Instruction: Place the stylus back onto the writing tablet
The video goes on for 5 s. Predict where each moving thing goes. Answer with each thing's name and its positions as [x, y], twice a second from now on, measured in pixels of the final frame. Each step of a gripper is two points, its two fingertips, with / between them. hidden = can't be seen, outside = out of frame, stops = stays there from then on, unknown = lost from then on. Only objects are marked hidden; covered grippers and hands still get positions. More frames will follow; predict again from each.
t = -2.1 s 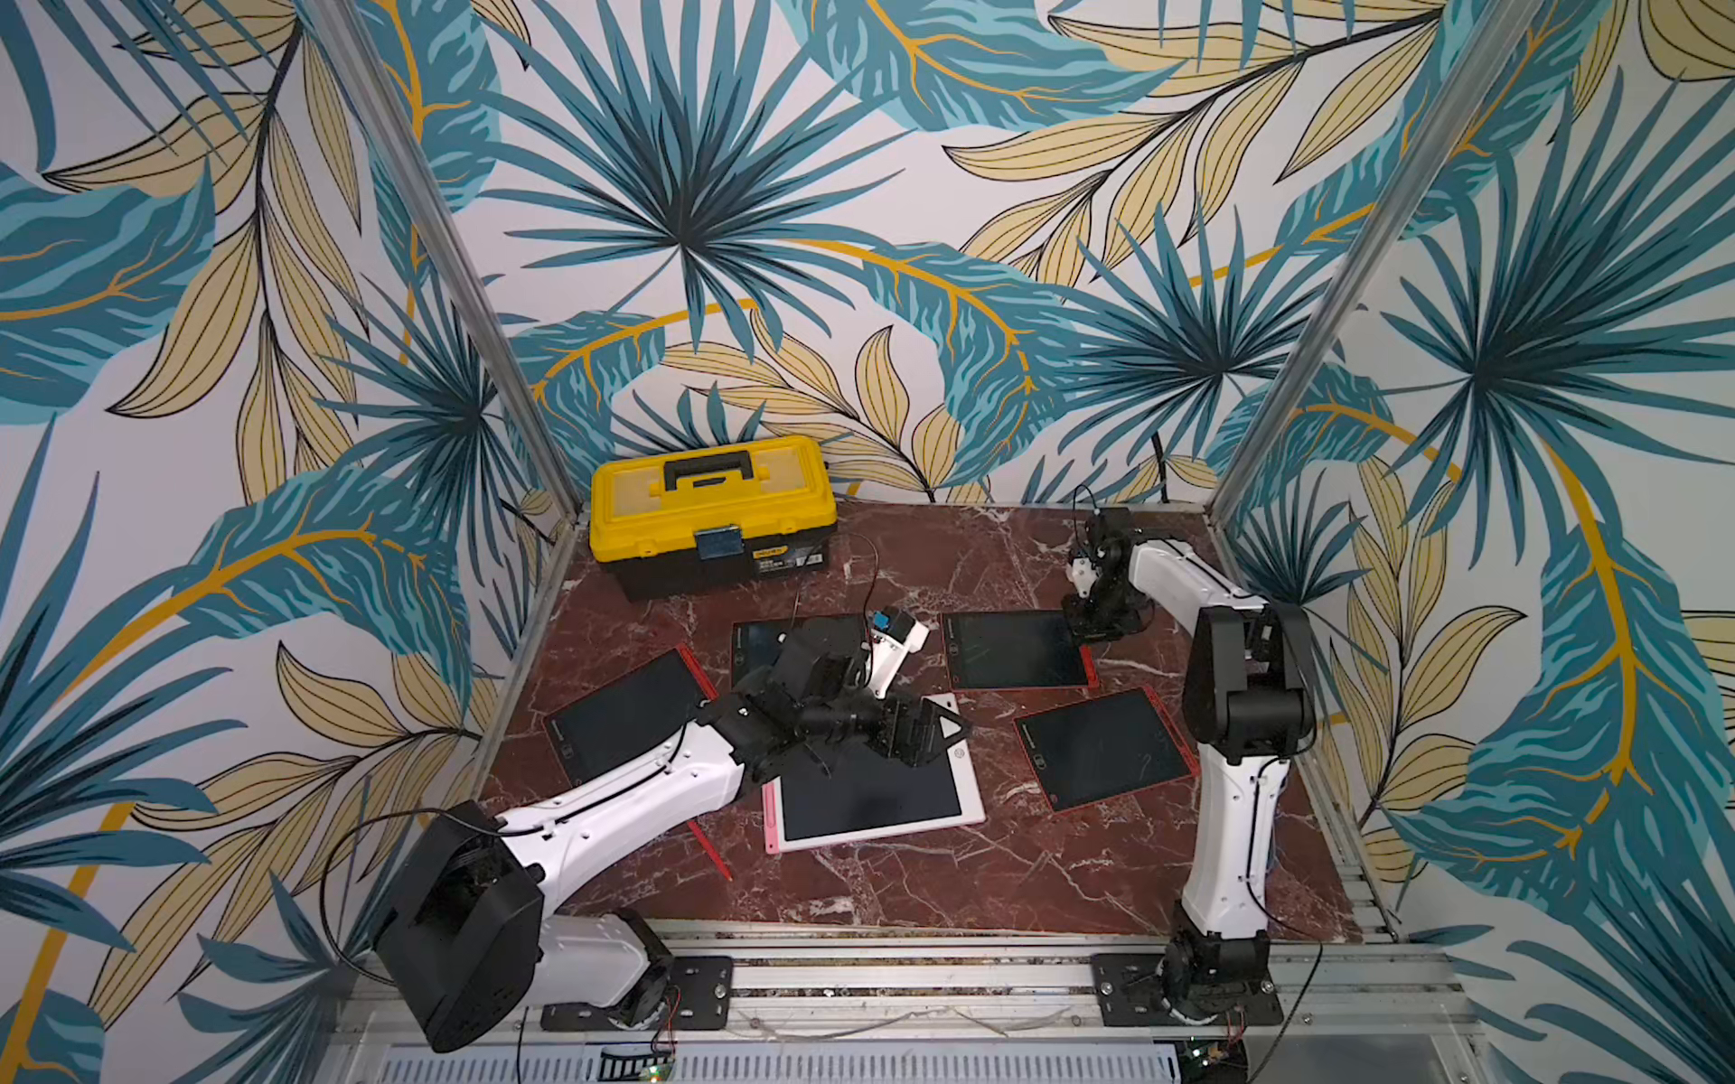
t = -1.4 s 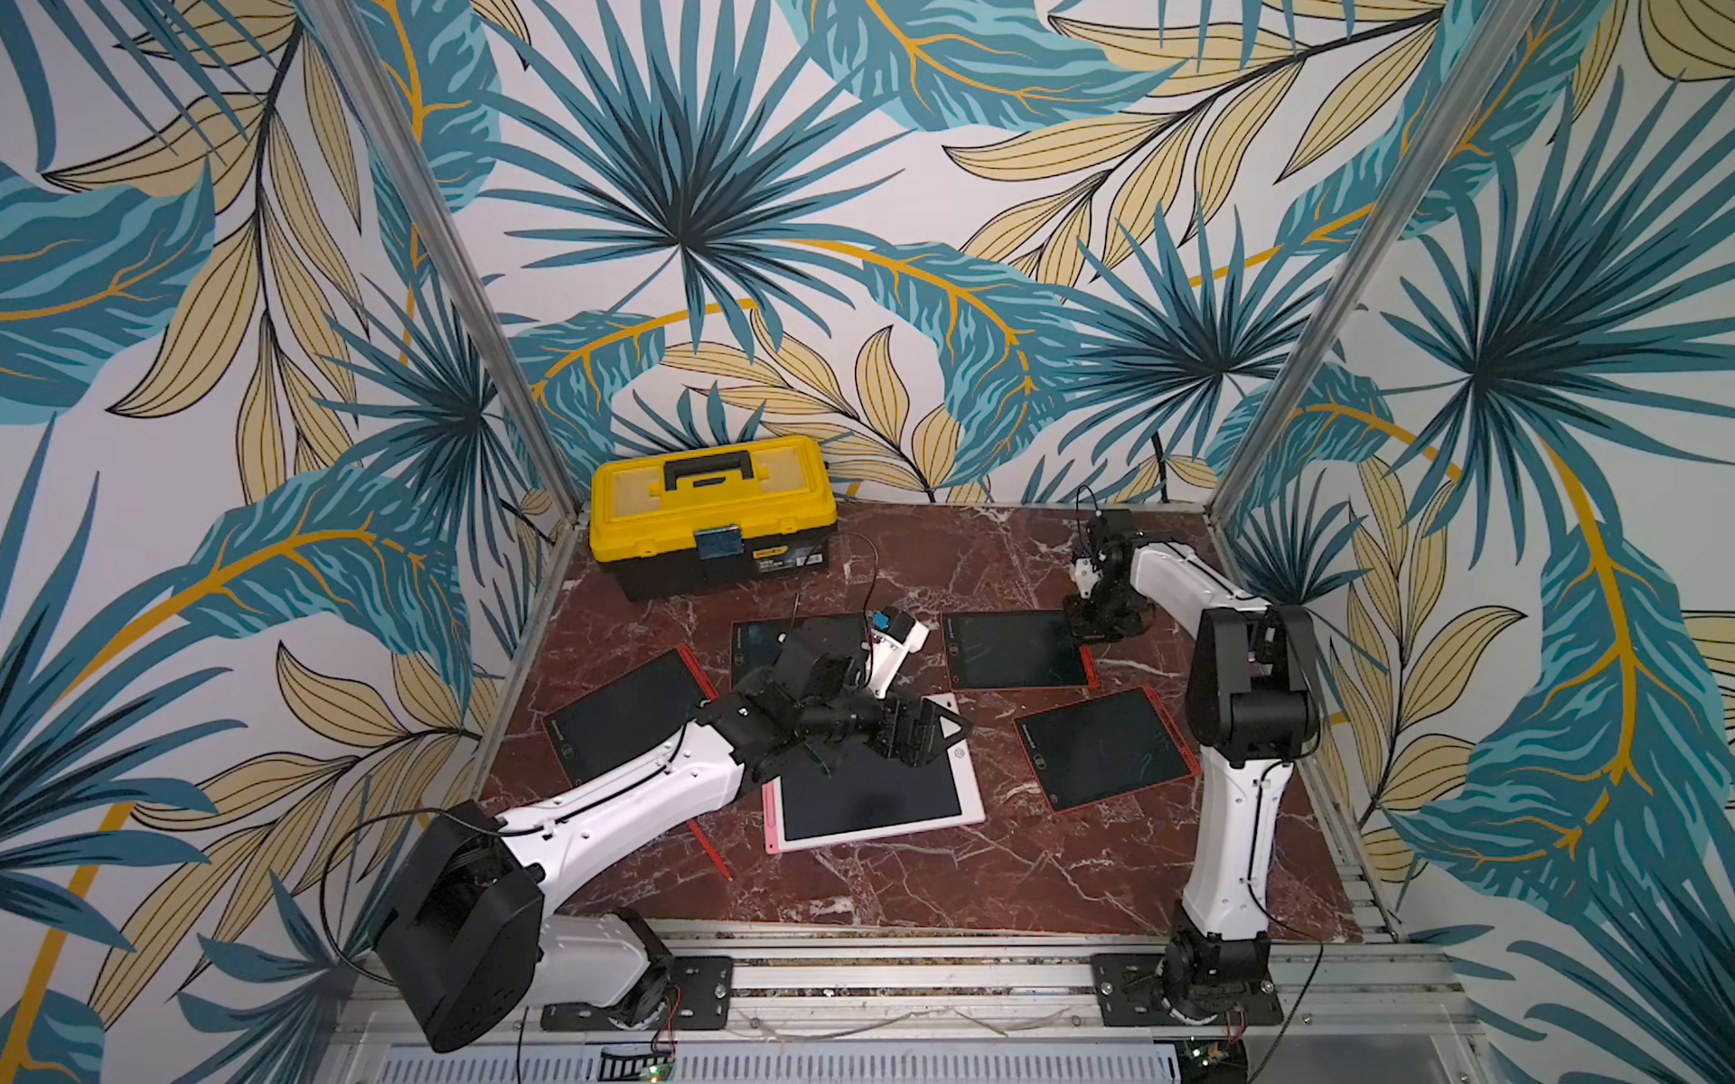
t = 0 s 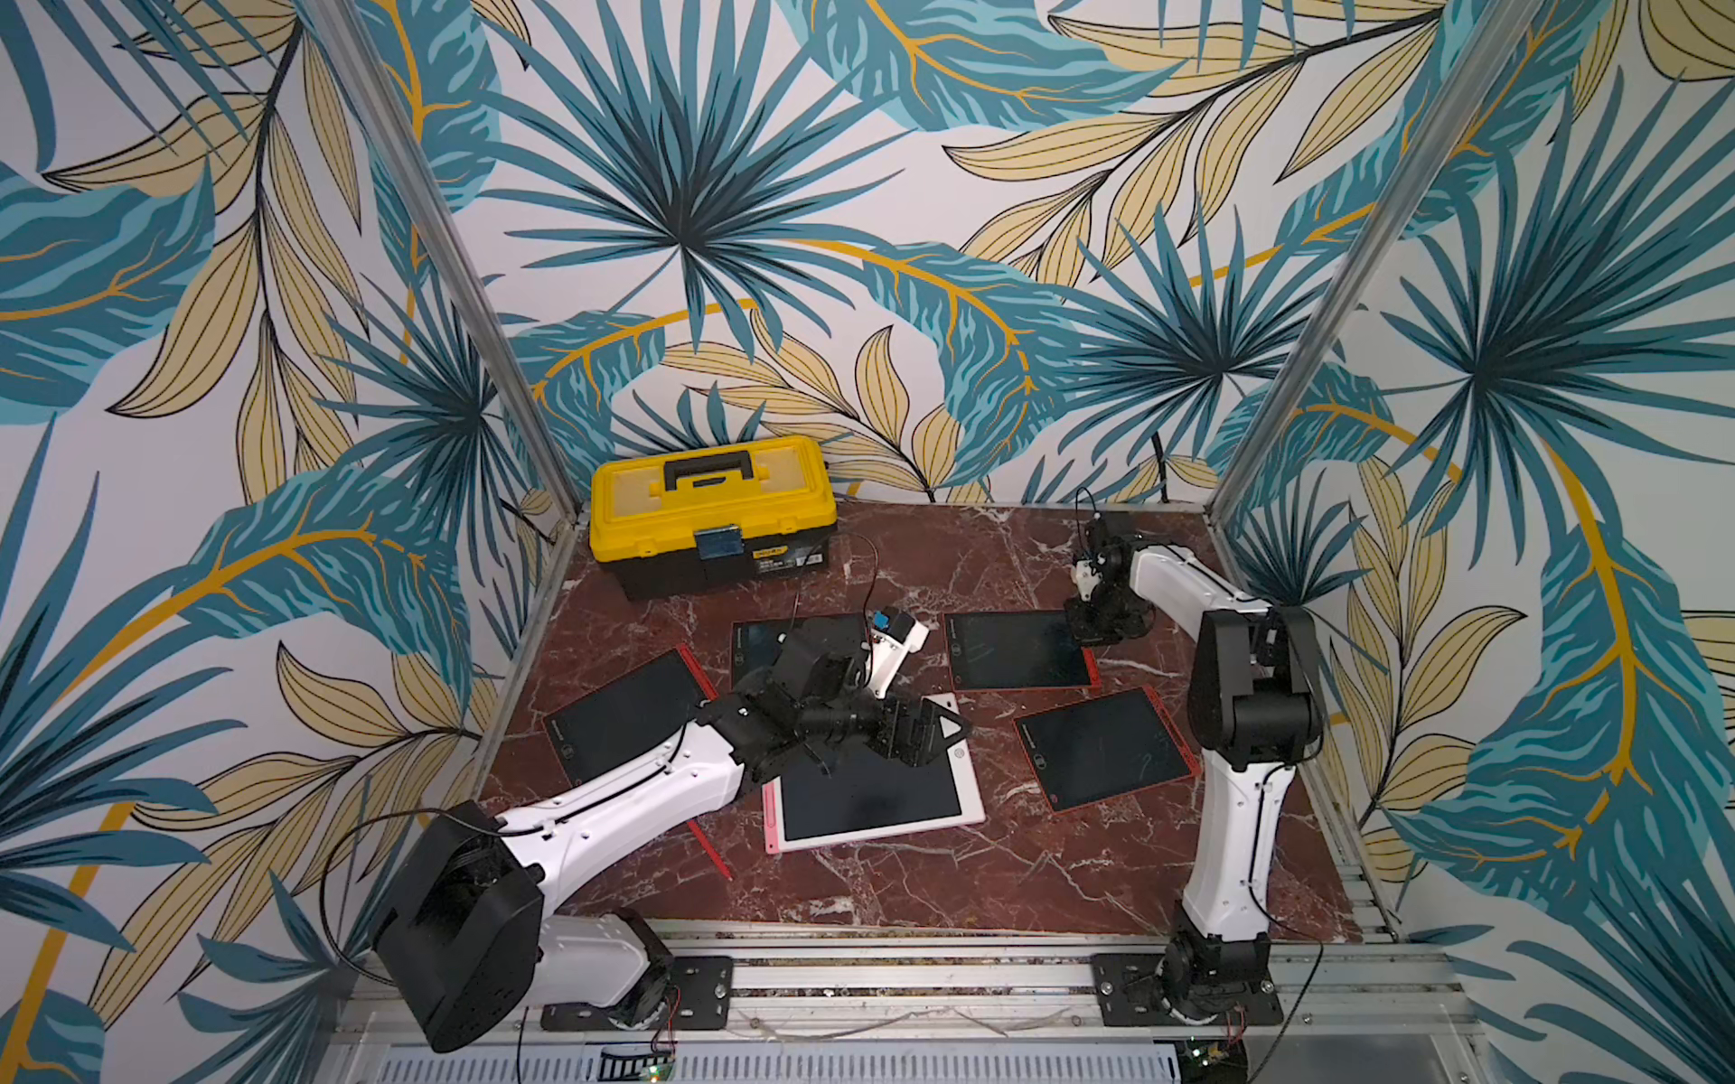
red-edged black writing tablet: [1106, 748] [1106, 748] [1106, 748] [1106, 748] [1106, 748] [1106, 748] [1106, 748] [1102, 748] [1086, 754] [1052, 770] [1029, 775]
left gripper: [971, 732]/[971, 726] [969, 730]/[969, 725] [968, 729]/[968, 724] [967, 729]/[967, 724] [965, 729]/[965, 724] [965, 730]/[965, 724] [968, 737]/[968, 726] [968, 737]/[968, 726] [968, 739]/[968, 726] [960, 743]/[957, 718] [910, 748]/[913, 713]
right gripper: [1079, 642]/[1074, 631] [1077, 642]/[1072, 631] [1076, 642]/[1071, 631] [1082, 644]/[1076, 633] [1113, 659]/[1108, 647] [1145, 691]/[1139, 681] [1155, 697]/[1149, 686] [1153, 700]/[1147, 690] [1142, 713]/[1139, 702] [1109, 729]/[1106, 718] [1089, 733]/[1087, 720]

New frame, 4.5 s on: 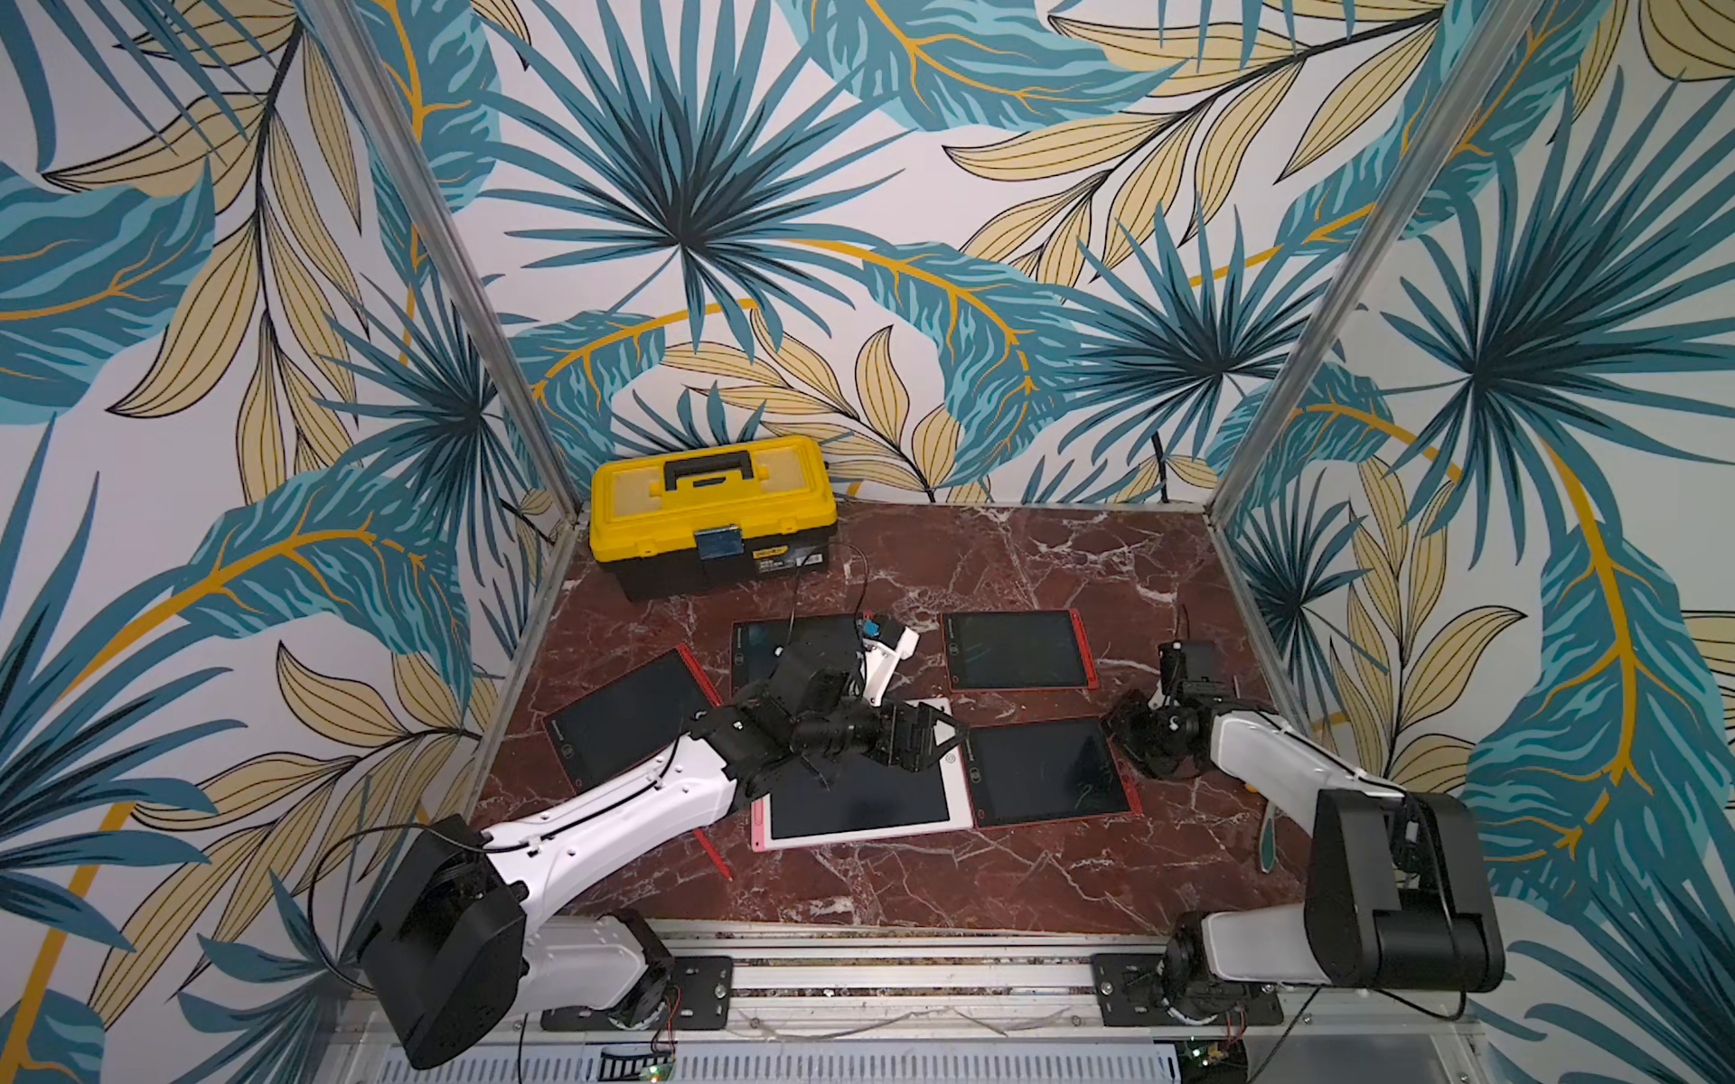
red-edged black writing tablet: [1052, 770] [1029, 775] stops
white-framed writing tablet: [859, 775] [836, 775] stops
left gripper: [960, 743]/[957, 718] [910, 748]/[913, 713] [840, 748]/[846, 705] [743, 783]/[762, 743] [706, 822]/[734, 797] [686, 846]/[718, 829] stops
right gripper: [1109, 729]/[1106, 718] [1089, 733]/[1087, 720] [1063, 715]/[1063, 696] [930, 740]/[924, 713] [898, 782]/[882, 759] [876, 808]/[854, 786] stops

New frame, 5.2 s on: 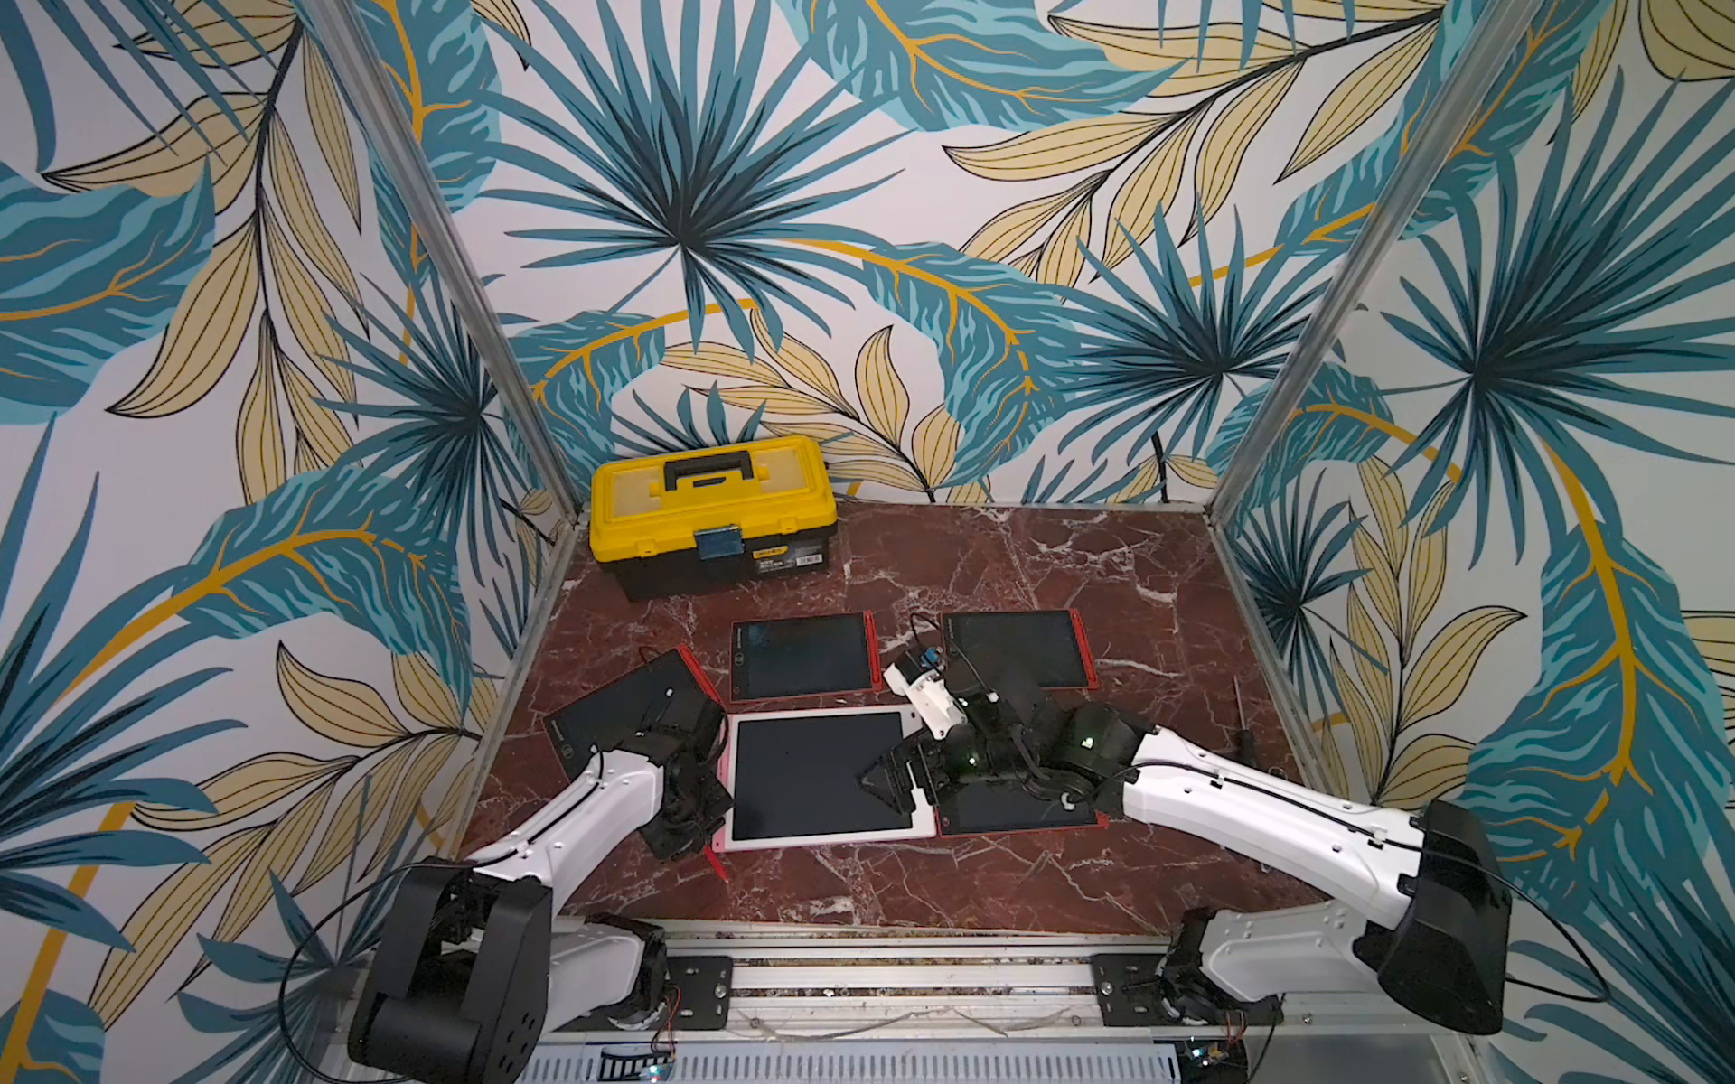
red stylus: [708, 846] [708, 846] [708, 846] [718, 817] [751, 773] [770, 762] [779, 762] [783, 759] [788, 756] [792, 756] [900, 723]
left gripper: [694, 848]/[713, 837] [698, 848]/[711, 840] [699, 846]/[710, 840] [710, 817]/[721, 810] [739, 767]/[750, 759] [758, 752]/[767, 744] [766, 750]/[774, 741] [769, 746]/[778, 738] [773, 742]/[782, 731] [775, 740]/[786, 724] [814, 697]/[825, 666]
right gripper: [881, 802]/[859, 778] [881, 800]/[859, 776] [881, 799]/[859, 775] [879, 797]/[857, 773] [839, 792]/[824, 768] [811, 782]/[803, 758] [794, 776]/[789, 752] [787, 770]/[782, 753] [790, 766]/[785, 756] [794, 764]/[789, 756] [901, 739]/[897, 729]

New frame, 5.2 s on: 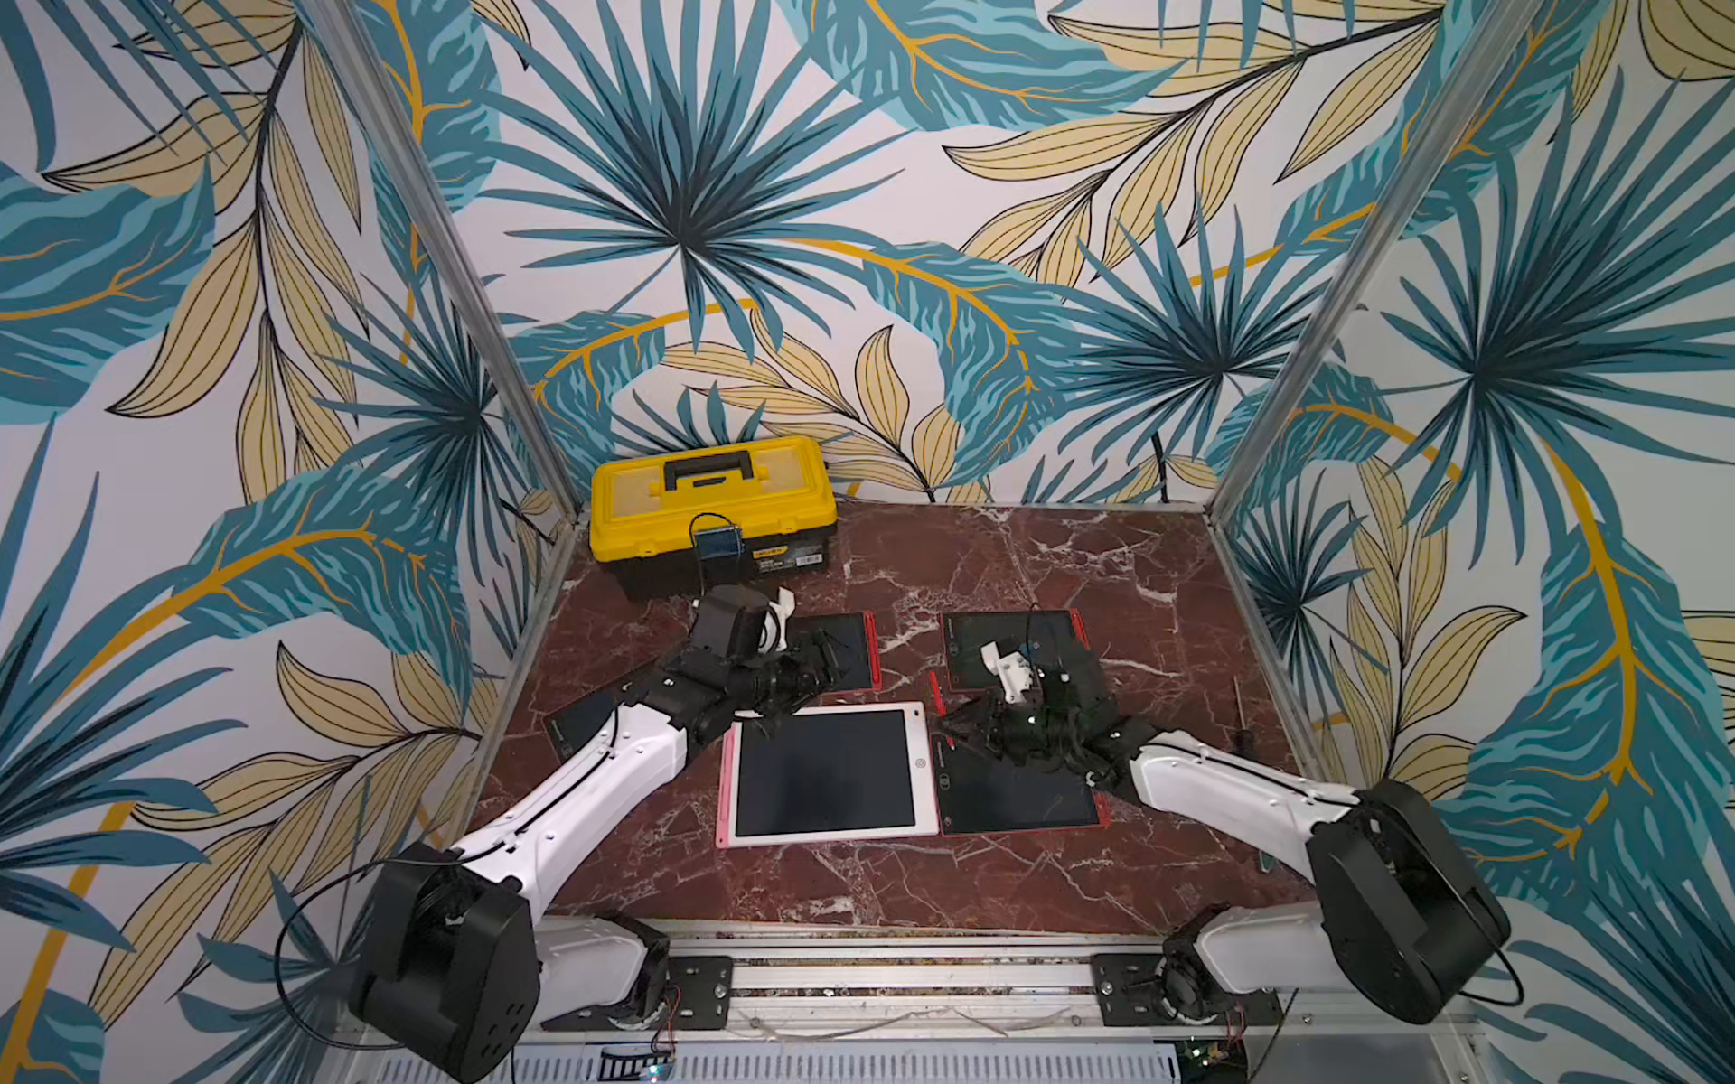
red stylus: [943, 710] [981, 700] [987, 701] [993, 701] [994, 702] [992, 702] [992, 702] [997, 702] [996, 704] [1021, 727] [1052, 756]
left gripper: [830, 680]/[840, 642] [913, 664]/[924, 638] [939, 669]/[950, 641] [965, 675]/[976, 644] [977, 676]/[987, 646] [980, 673]/[987, 651] [981, 670]/[987, 657] [986, 669]/[989, 661] [983, 671]/[985, 663] [1010, 694]/[1013, 685] [1044, 724]/[1047, 713]
right gripper: [943, 729]/[941, 718] [984, 721]/[981, 710] [991, 721]/[988, 710] [998, 721]/[995, 710] [999, 720]/[996, 709] [998, 718]/[995, 707] [998, 720]/[995, 705] [1002, 727]/[1004, 702] [1040, 731]/[1042, 706] [1076, 746]/[1079, 723] [1098, 766]/[1101, 743]

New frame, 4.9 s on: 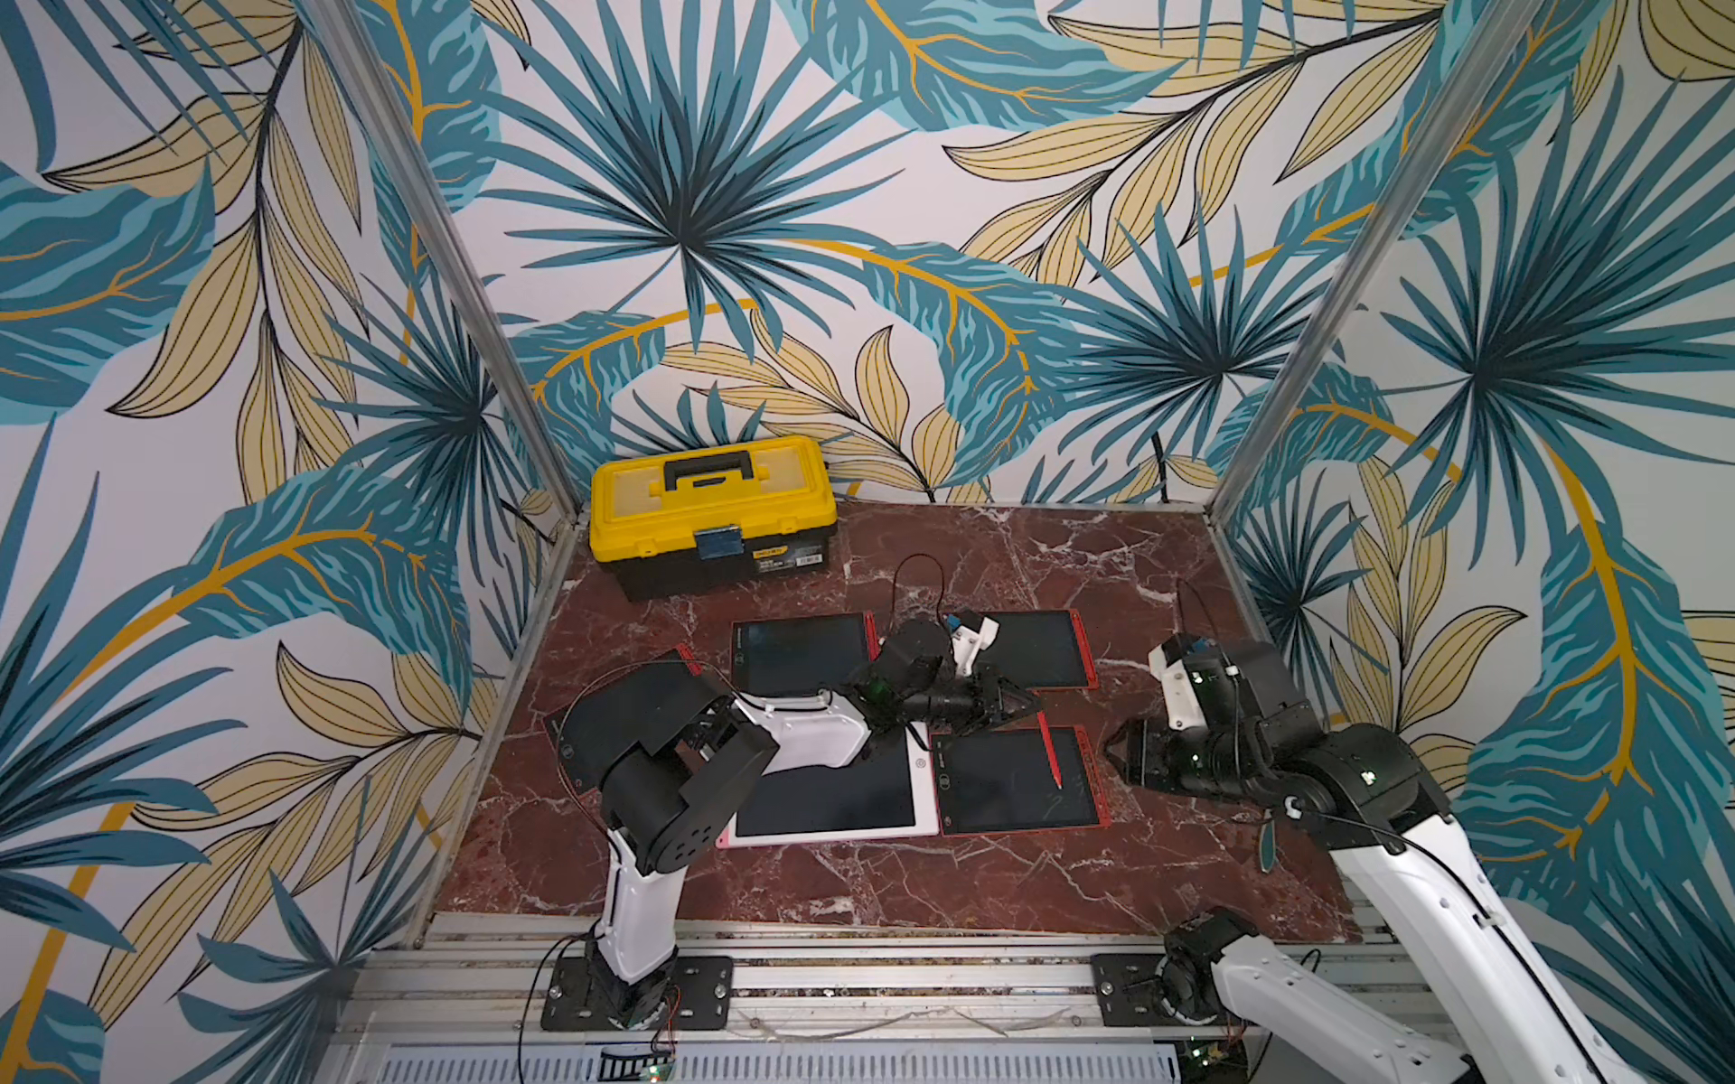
red stylus: [1049, 751] [1063, 778] stops
left gripper: [1041, 718]/[1044, 707] [1055, 745]/[1060, 734] stops
right gripper: [1103, 762]/[1106, 740] [1079, 784]/[1079, 756] [1067, 789]/[1067, 761] [1063, 787]/[1063, 761] stops

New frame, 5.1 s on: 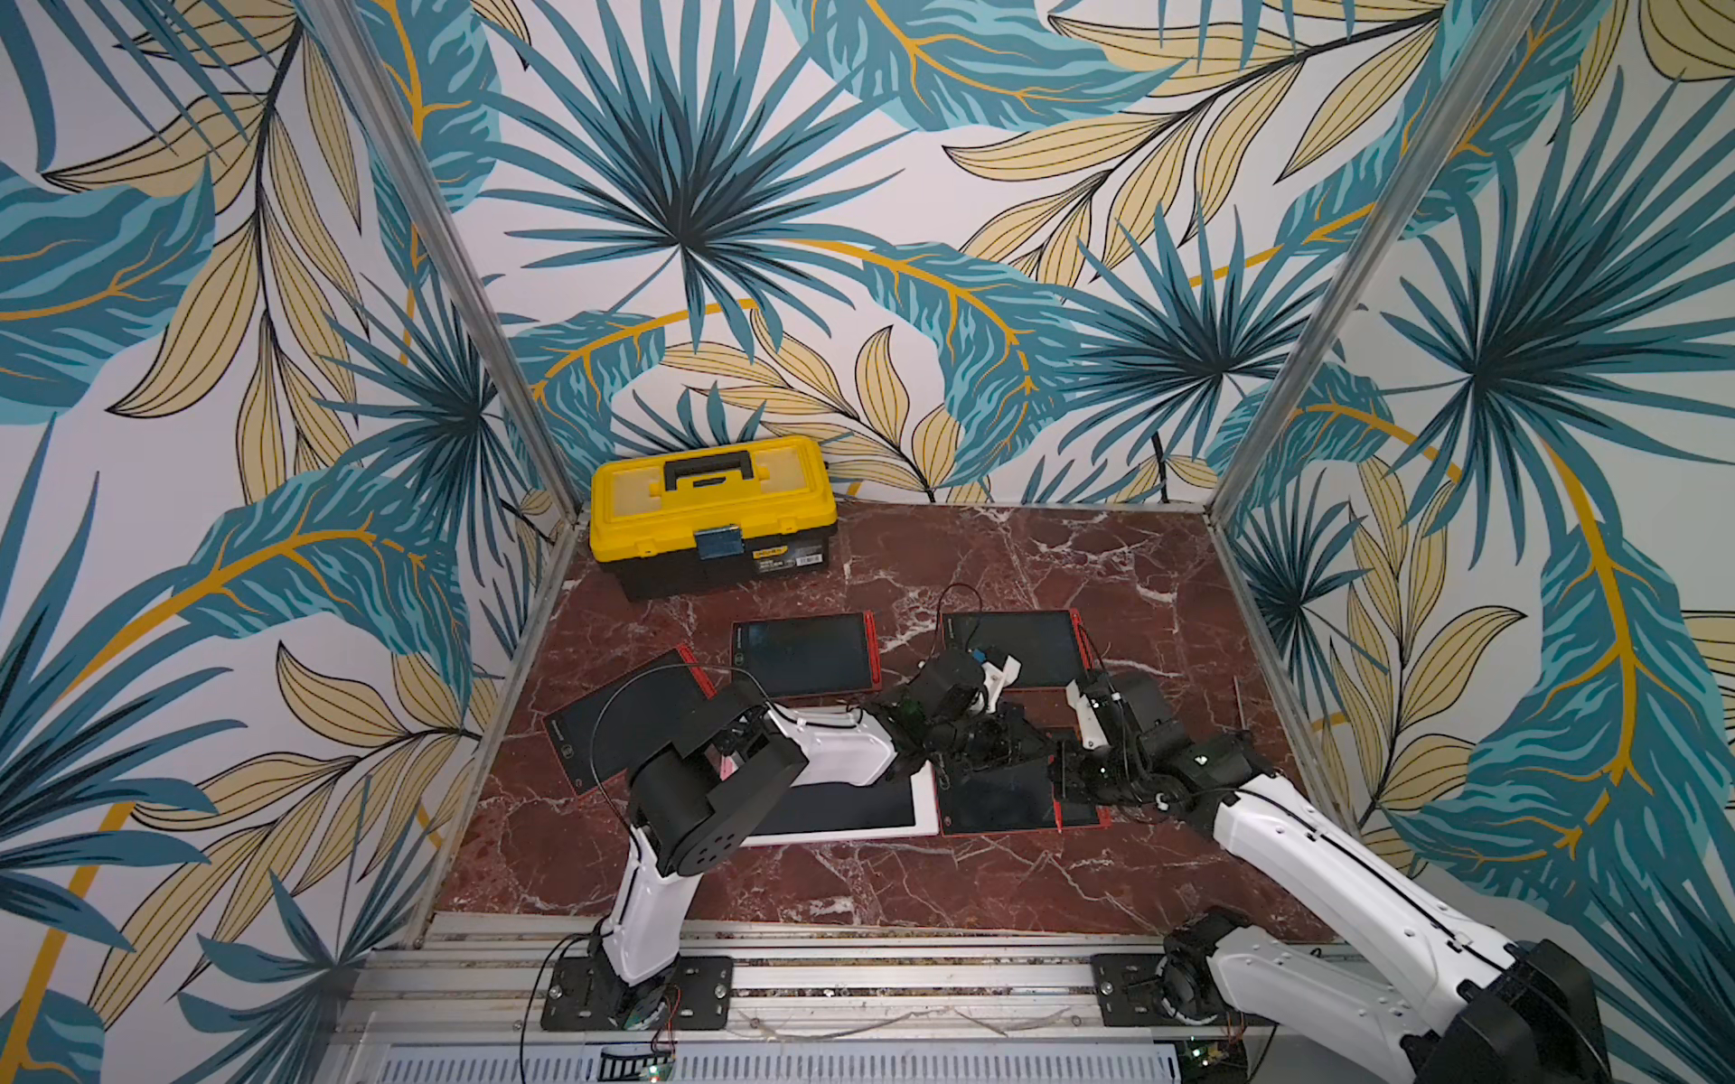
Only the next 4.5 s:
left gripper: [1055, 759]/[1063, 745] [1049, 759]/[1060, 740] [1036, 753]/[1046, 729] [1004, 766]/[1013, 743] [972, 778]/[980, 756] [970, 791]/[978, 773] stops

